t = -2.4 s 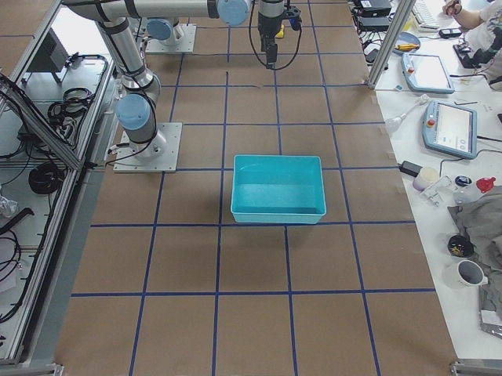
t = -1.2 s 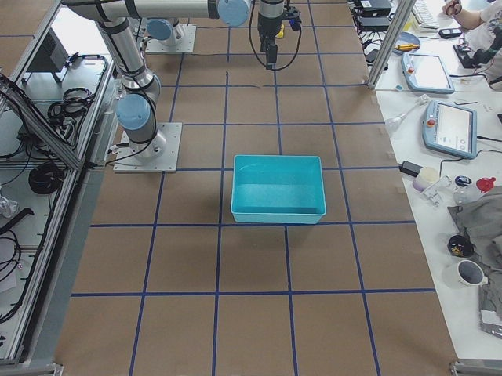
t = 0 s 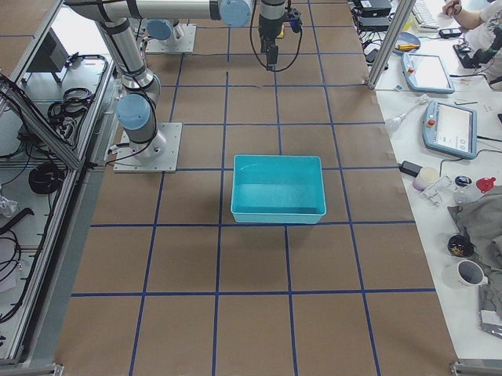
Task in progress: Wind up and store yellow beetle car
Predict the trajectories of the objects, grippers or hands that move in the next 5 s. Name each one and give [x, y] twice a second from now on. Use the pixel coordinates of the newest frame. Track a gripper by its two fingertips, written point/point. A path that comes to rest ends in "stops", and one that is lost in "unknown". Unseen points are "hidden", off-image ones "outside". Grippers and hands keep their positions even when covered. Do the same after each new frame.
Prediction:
robot's left gripper: outside outside outside outside [277, 1]/[263, 4] [281, 13]/[267, 18] [281, 14]/[267, 20] [281, 14]/[267, 19] [287, 18]/[271, 18] [287, 24]/[272, 23] [286, 28]/[271, 27]

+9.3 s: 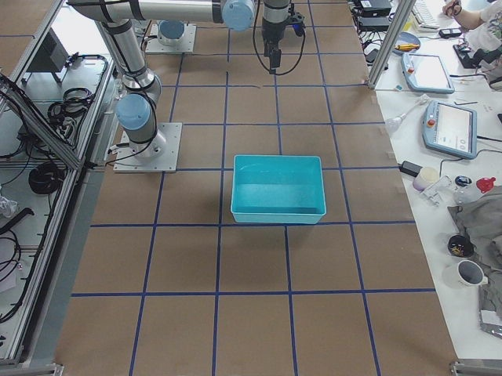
yellow beetle toy car: hidden hidden hidden hidden hidden hidden hidden hidden hidden [273, 60] [272, 75]
robot's left gripper: [283, 30]/[276, 29] [283, 29]/[276, 29] [283, 28]/[276, 28] [281, 26]/[275, 25] [281, 23]/[274, 23] [280, 22]/[273, 21] [279, 21]/[273, 20] [279, 20]/[272, 20] [283, 18]/[271, 18] stops
robot's right gripper: [267, 58]/[272, 74] [267, 58]/[272, 74] [267, 59]/[272, 75] [267, 59]/[272, 75] [267, 59]/[272, 75] [267, 60]/[272, 75] [267, 60]/[273, 75] [268, 67]/[273, 82] [271, 67]/[276, 82] [274, 63]/[279, 78] [274, 59]/[277, 74]

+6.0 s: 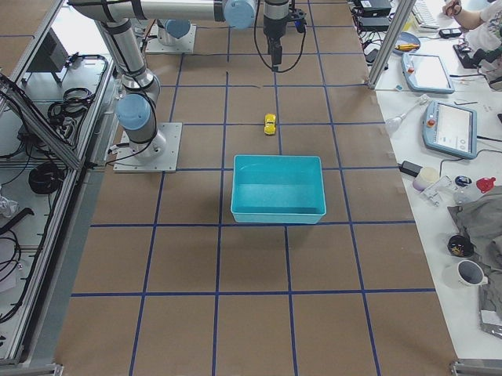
robot's left gripper: [285, 16]/[271, 15] [286, 9]/[273, 12] [291, 6]/[284, 14] outside/[278, 9] outside outside stops
robot's right gripper: [271, 56]/[275, 71] [270, 62]/[275, 77] [264, 82]/[277, 94] [261, 103]/[280, 109] [267, 115]/[287, 116] [268, 122]/[287, 122] [269, 124]/[284, 124] [276, 126]/[277, 126] [288, 123]/[288, 123] [281, 117]/[282, 117] [266, 112]/[278, 116]

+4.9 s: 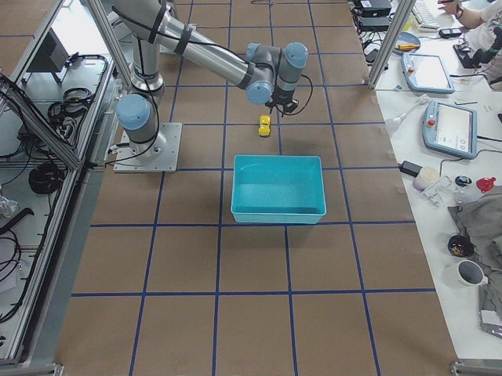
yellow beetle toy car: [264, 125] [264, 125] [265, 125] [275, 119] [284, 114] [287, 125] [283, 150] [279, 175] [275, 185] [272, 190] [269, 194]
robot's right gripper: [271, 113]/[281, 116] [256, 117]/[275, 121] [254, 122]/[272, 126] [258, 125]/[268, 127] [275, 118]/[285, 119] [289, 116]/[300, 118] [285, 148]/[297, 150] [274, 176]/[286, 177] [264, 185]/[276, 187] [262, 187]/[278, 189] [265, 169]/[288, 175]

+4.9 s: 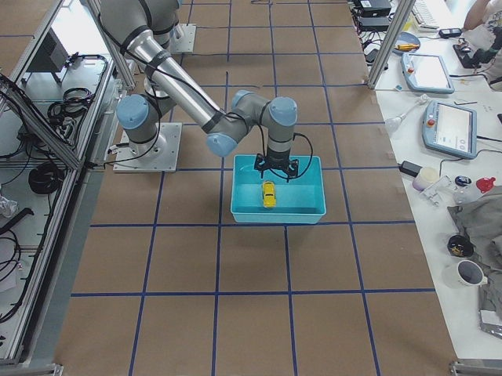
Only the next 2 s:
robot's right gripper: [264, 177]/[287, 181] [265, 144]/[283, 159] [274, 95]/[280, 114] [273, 65]/[273, 82] [270, 55]/[268, 71]

